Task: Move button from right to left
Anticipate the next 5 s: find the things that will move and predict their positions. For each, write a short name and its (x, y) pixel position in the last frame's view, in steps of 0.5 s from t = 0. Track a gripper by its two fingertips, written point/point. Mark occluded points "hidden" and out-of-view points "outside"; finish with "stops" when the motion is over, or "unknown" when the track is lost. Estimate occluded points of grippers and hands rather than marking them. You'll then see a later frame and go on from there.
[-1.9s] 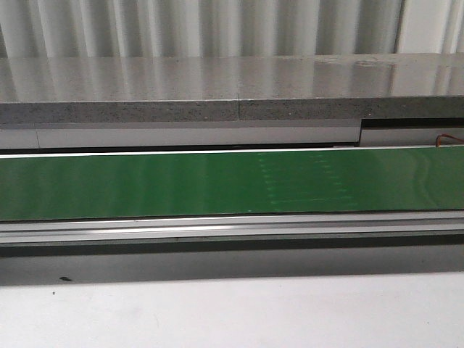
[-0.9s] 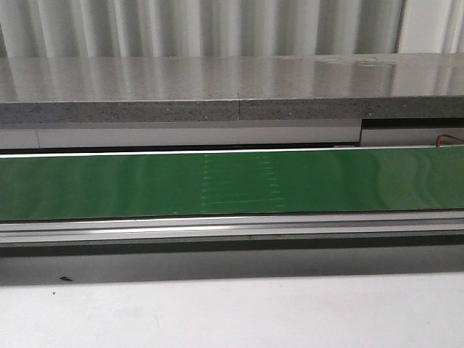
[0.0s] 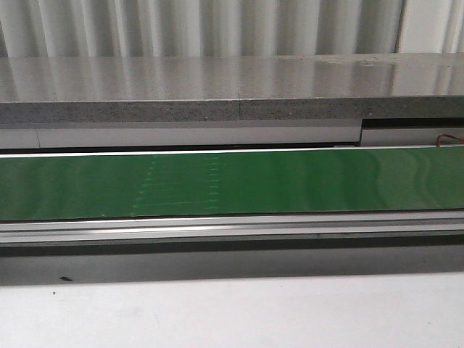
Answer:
yellow push button switch: hidden hidden hidden hidden hidden hidden hidden hidden (450, 155) (422, 157) (392, 158)

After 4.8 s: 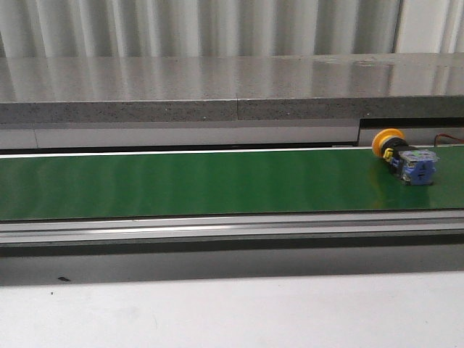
yellow push button switch: (405, 158) (373, 159) (341, 159) (309, 160) (278, 161) (247, 161) (215, 162) (183, 163) (154, 160) (130, 153) (116, 149)
robot's left gripper: outside outside outside outside outside outside (27, 142)/(92, 118) (125, 170)/(188, 151) (121, 203)/(184, 191) (124, 208)/(154, 203) (79, 159)/(108, 158)

